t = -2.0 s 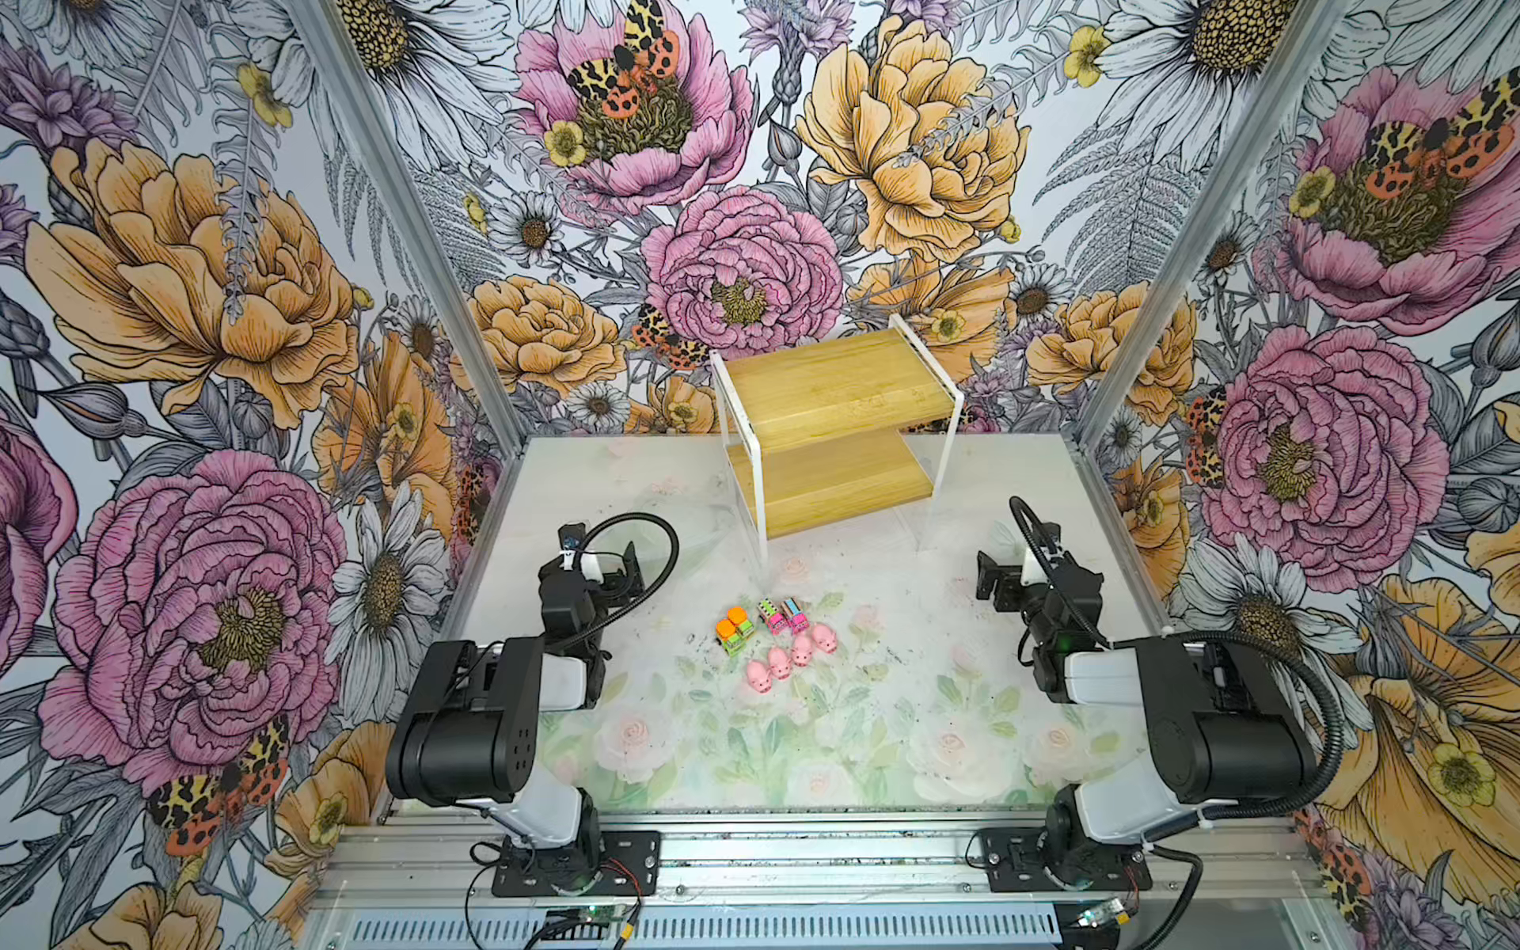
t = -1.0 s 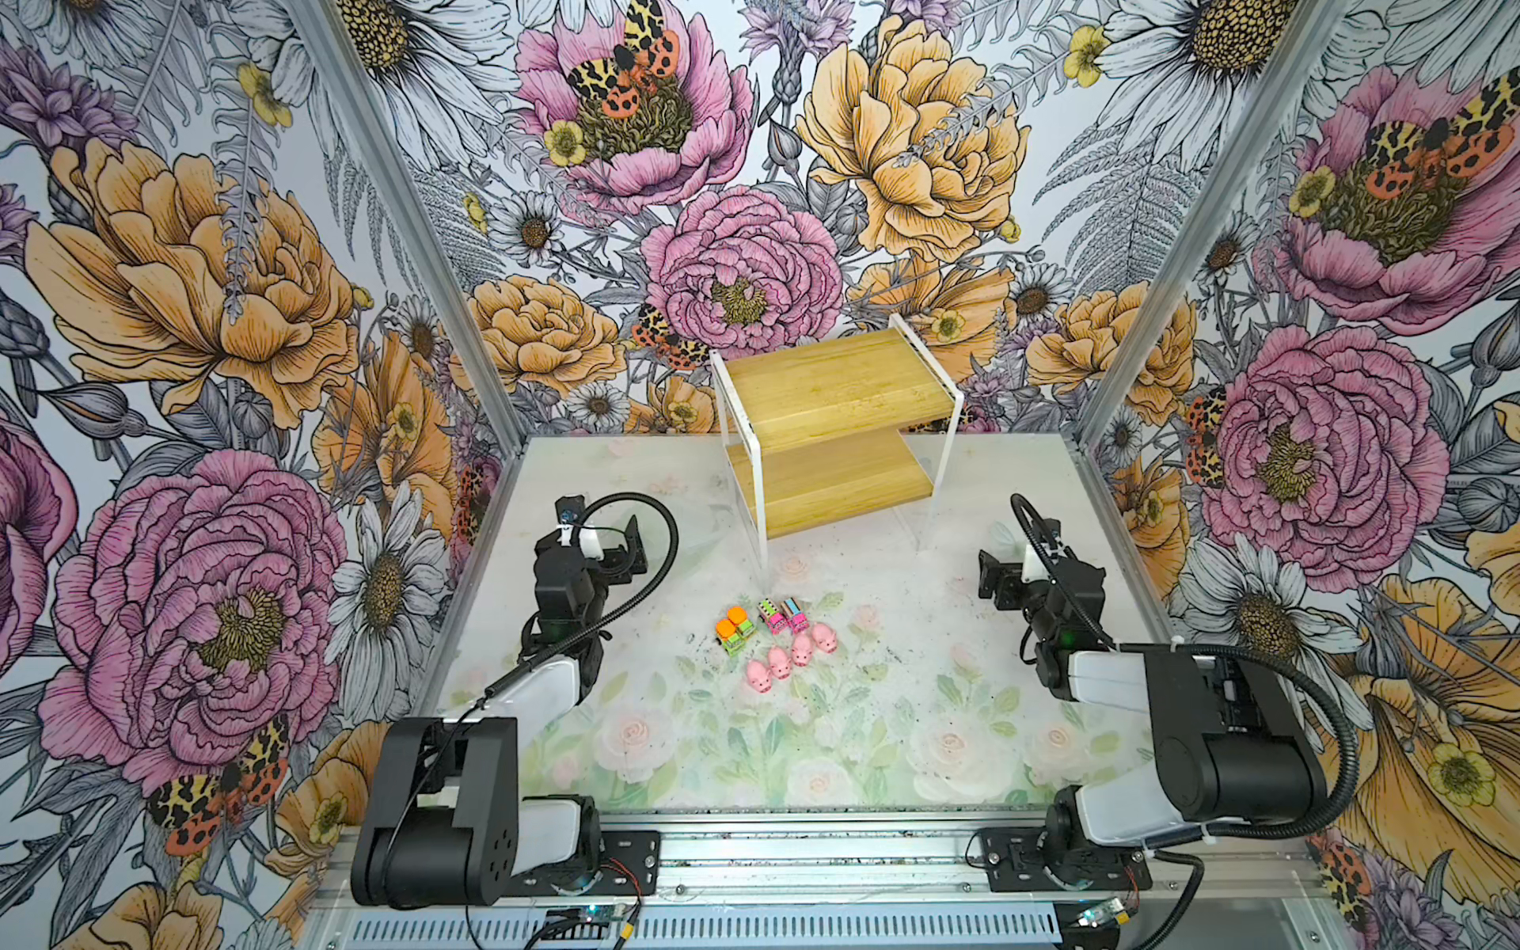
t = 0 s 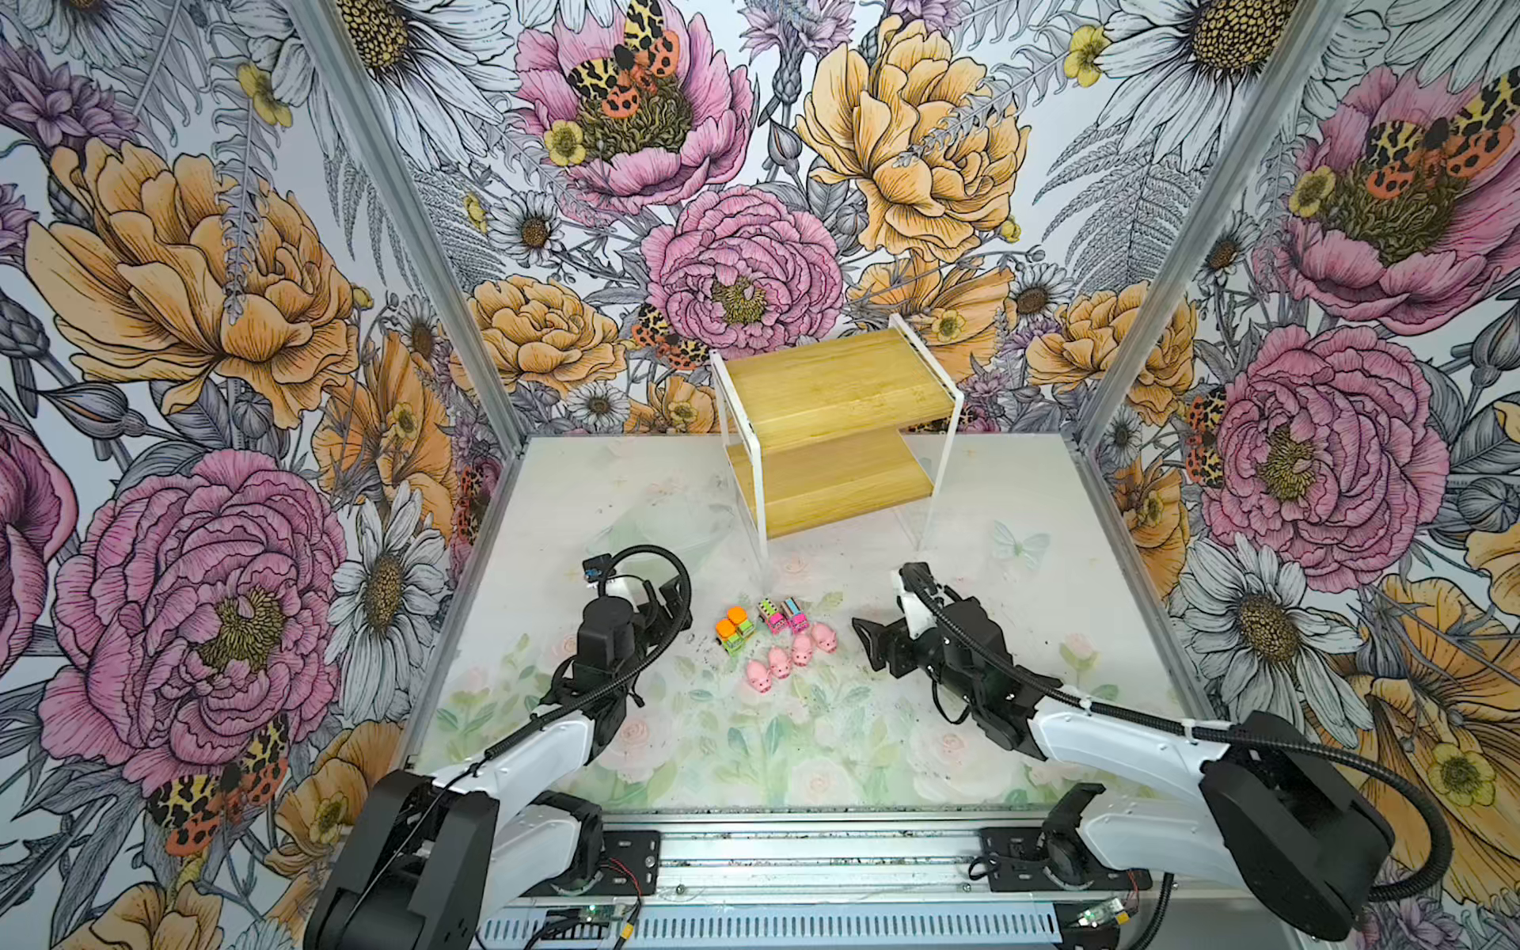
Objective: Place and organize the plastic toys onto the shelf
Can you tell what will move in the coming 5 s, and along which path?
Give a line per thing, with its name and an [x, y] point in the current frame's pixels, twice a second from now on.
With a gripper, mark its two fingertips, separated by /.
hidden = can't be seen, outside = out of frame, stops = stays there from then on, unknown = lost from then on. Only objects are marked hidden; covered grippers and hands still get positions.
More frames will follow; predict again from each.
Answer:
pink toy pig: [824, 636] [824, 636] [824, 636] [824, 636] [824, 633] [824, 630] [835, 612] [880, 495] [898, 496] [900, 475] [893, 470]
right gripper: [853, 620]/[884, 615] [827, 644]/[858, 634] [817, 656]/[845, 640] [813, 646]/[838, 633] [814, 639]/[836, 629] [815, 632]/[834, 625] [824, 616]/[845, 607] [866, 502]/[892, 488] [884, 501]/[910, 489] [888, 477]/[912, 468] [879, 473]/[905, 463]

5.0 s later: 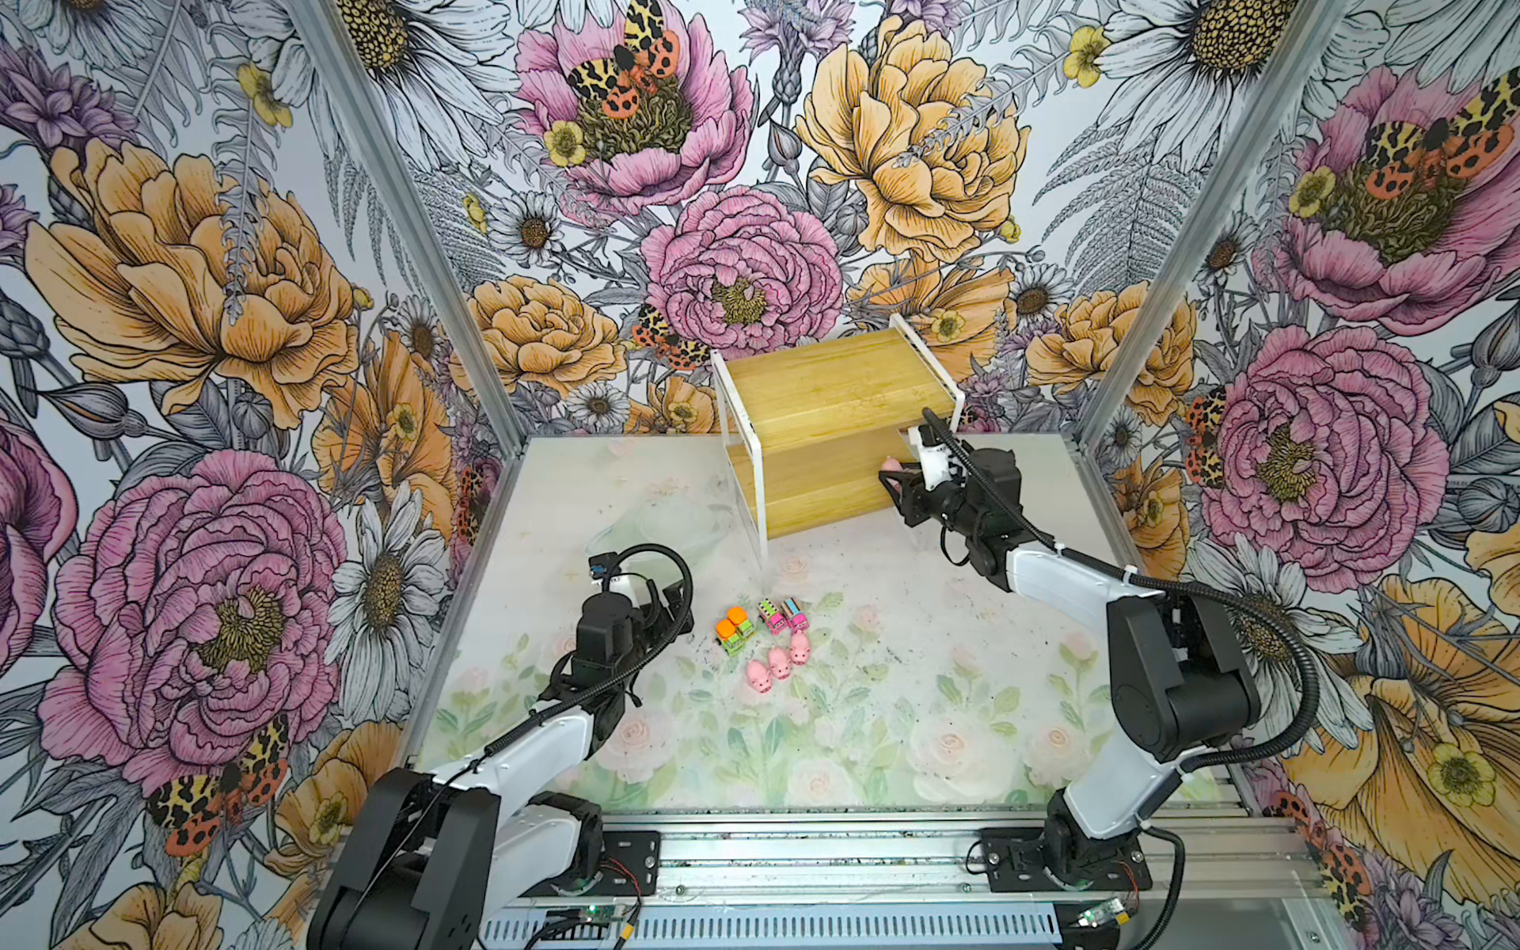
right gripper: [879, 473]/[905, 463] [877, 478]/[903, 468] [871, 483]/[907, 470] [870, 489]/[911, 475] [878, 496]/[918, 482] [882, 503]/[922, 488] [874, 549]/[913, 534] [845, 632]/[880, 617] [806, 667]/[840, 651] [790, 655]/[819, 640] [787, 648]/[811, 638]

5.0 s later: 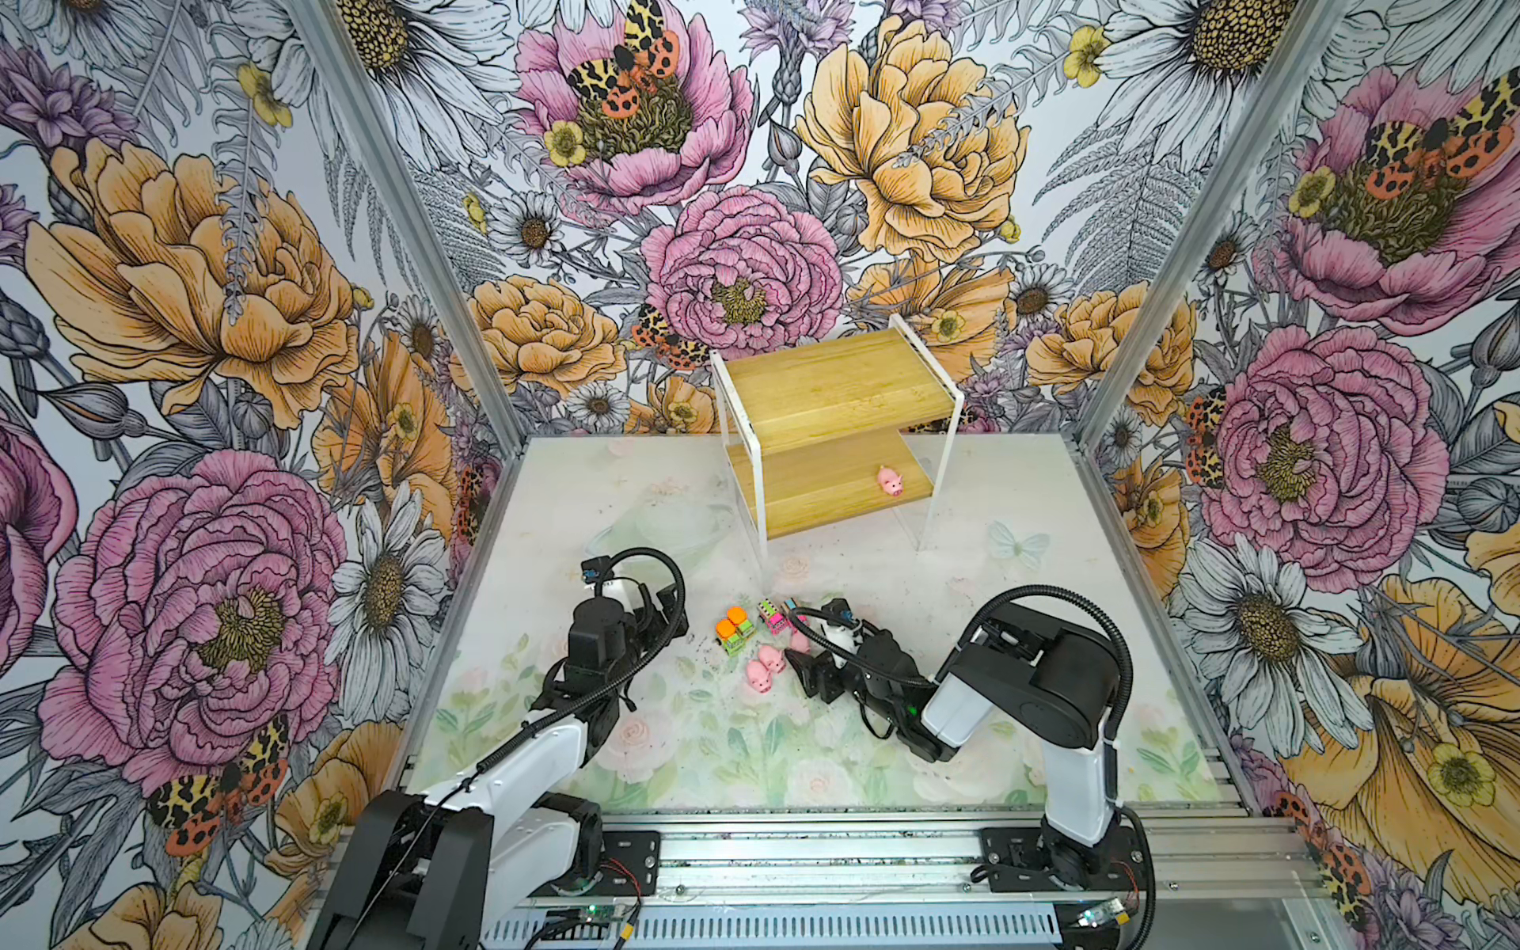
pink toy pig: [798, 644] [813, 636] [818, 632] [819, 630] [824, 621] [842, 574] [856, 513] [861, 486] stops
right gripper: [786, 648]/[810, 639] [801, 642]/[824, 631] [804, 639]/[830, 627] [807, 637]/[831, 625] [815, 627]/[836, 615] [833, 583]/[854, 571] [846, 522]/[868, 511] [850, 494]/[873, 482] [845, 493]/[869, 481] [838, 494]/[867, 480] [842, 509]/[878, 497]

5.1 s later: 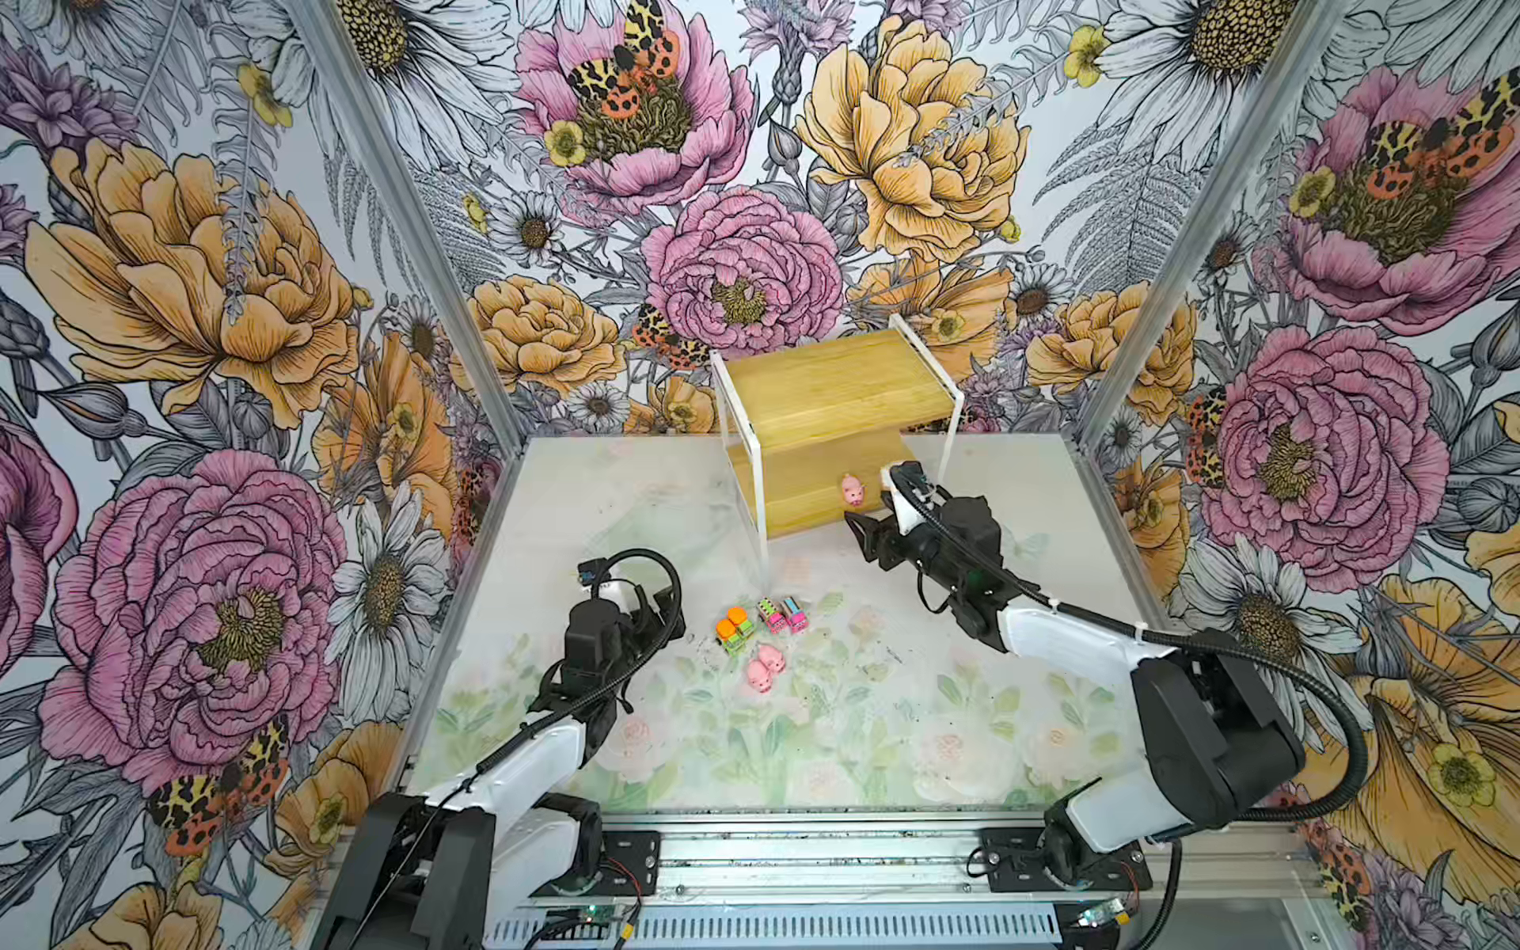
pink toy pig: [772, 658] [772, 658] [772, 658] [771, 658] [769, 657] [770, 655] [772, 651] [798, 611] [824, 524] [819, 491] [821, 494]
right gripper: [843, 513]/[881, 501] [810, 674]/[838, 658] [786, 679]/[812, 660] [782, 676]/[808, 657] [774, 671]/[799, 652] [762, 666]/[783, 648] [762, 659]/[782, 646] [789, 620]/[810, 604] [809, 531]/[836, 519] [805, 497]/[831, 485] [806, 499]/[832, 487]

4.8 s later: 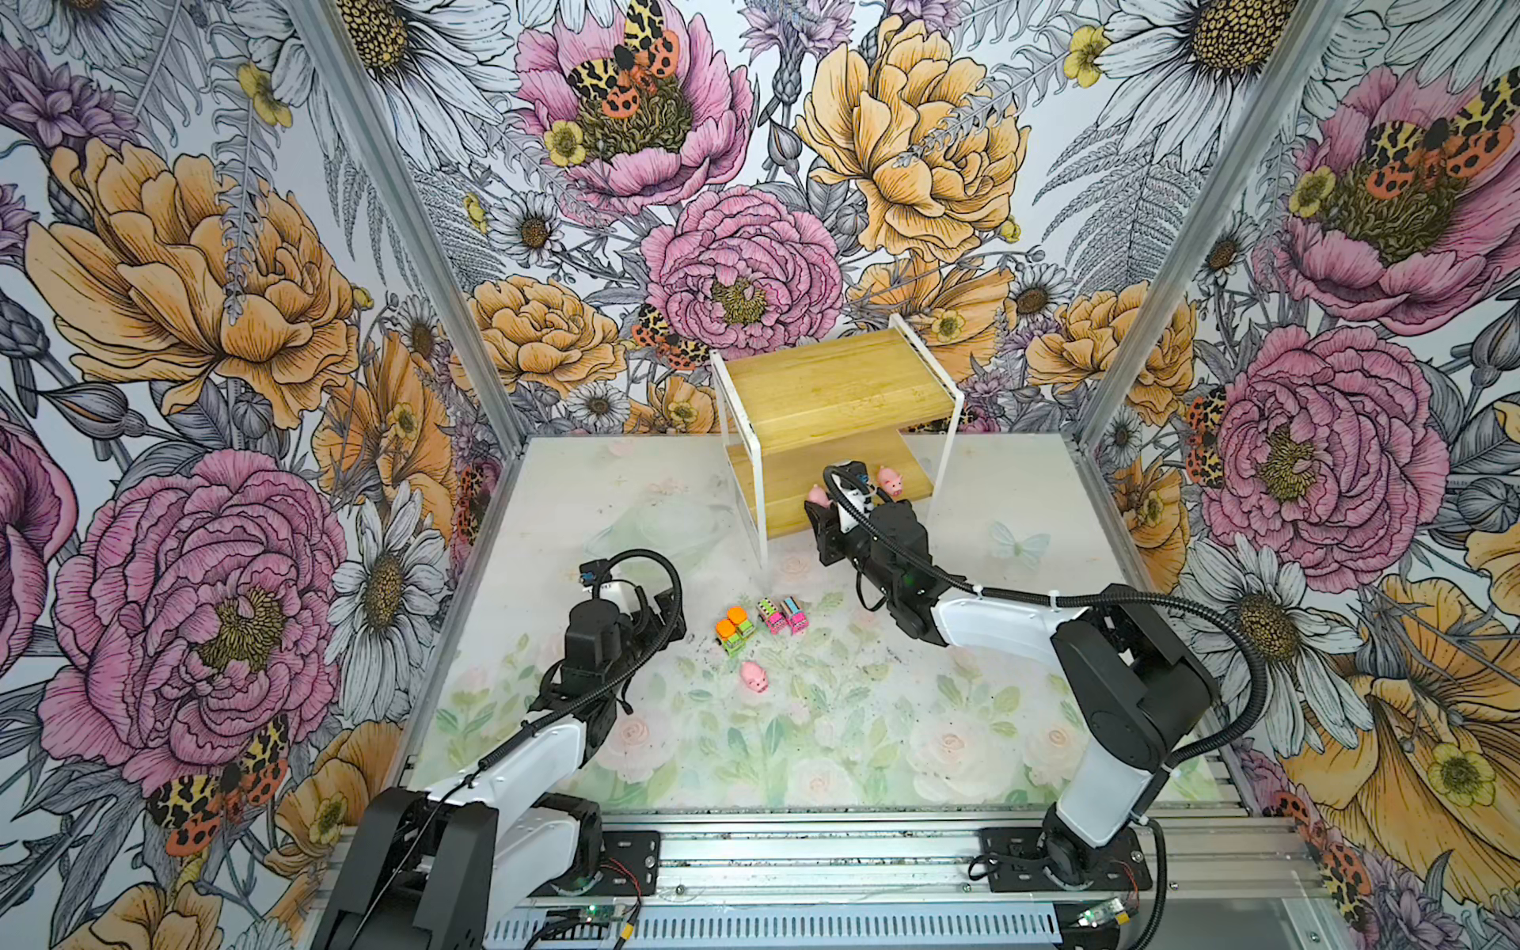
pink toy pig: [753, 677] [753, 677] [753, 677] [753, 677] [753, 677] [753, 677] [753, 677] [751, 673] [754, 670] [789, 613] [800, 506]
right gripper: [805, 501]/[831, 489] [806, 496]/[835, 484] [804, 501]/[840, 486] [811, 541]/[847, 527] [807, 651]/[838, 636] [761, 707]/[787, 686] [742, 692]/[768, 672] [739, 681]/[761, 666] [744, 679]/[764, 663] [779, 620]/[798, 606] [789, 511]/[812, 499]

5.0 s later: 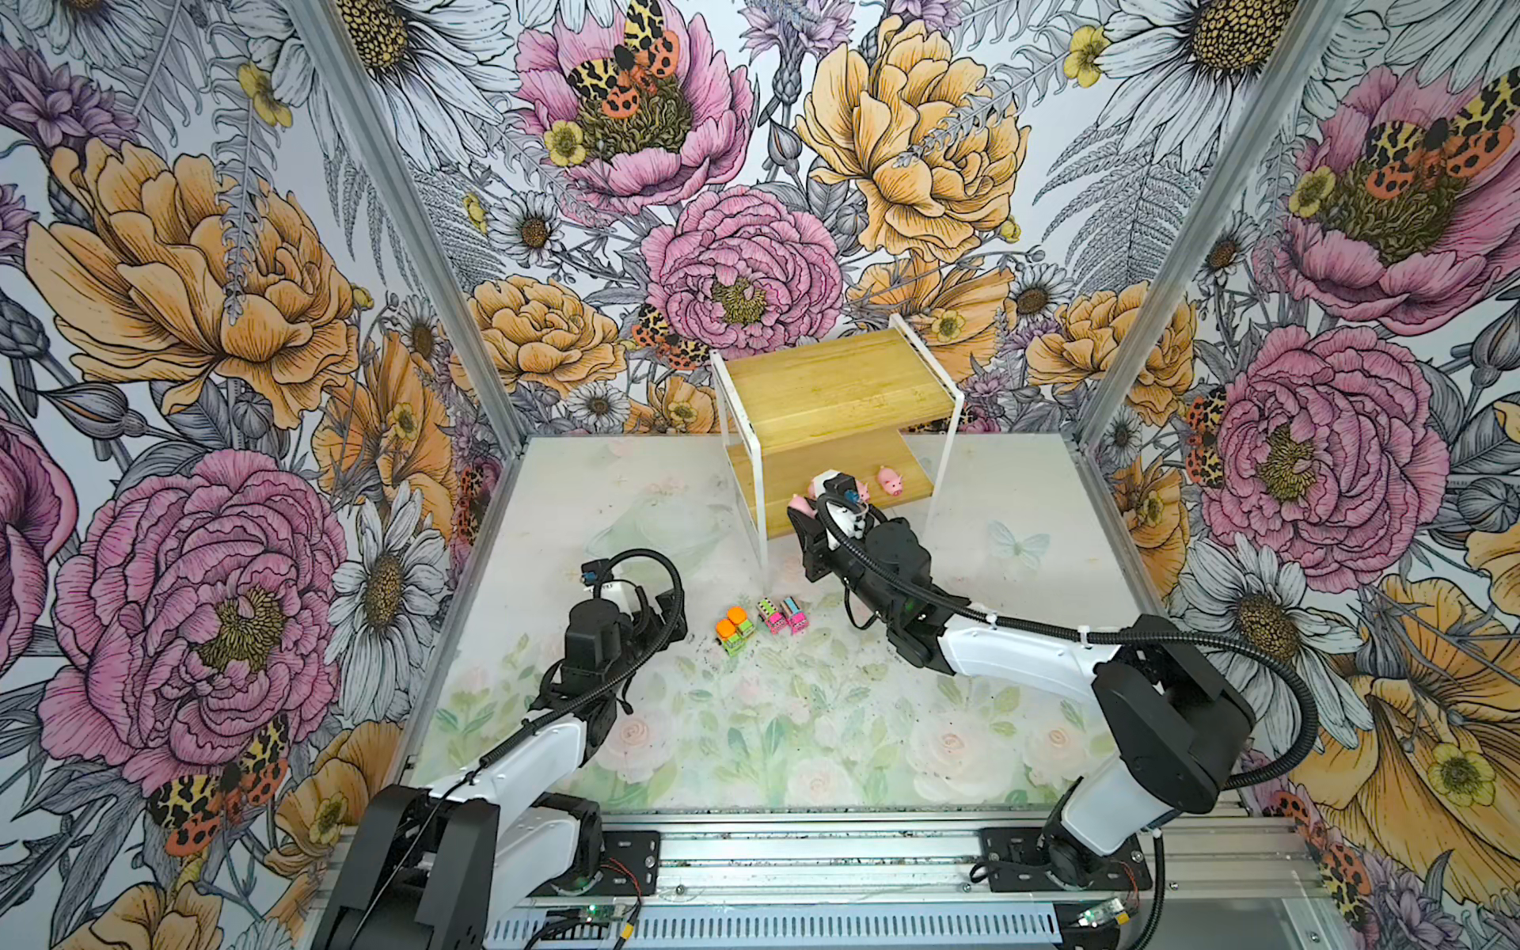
right gripper: [789, 511]/[812, 499] [780, 511]/[804, 500] [772, 511]/[796, 501] [767, 511]/[791, 501] [765, 511]/[798, 499] [778, 540]/[813, 528] [792, 589]/[826, 575] [794, 633]/[823, 616] [783, 622]/[808, 608] stops

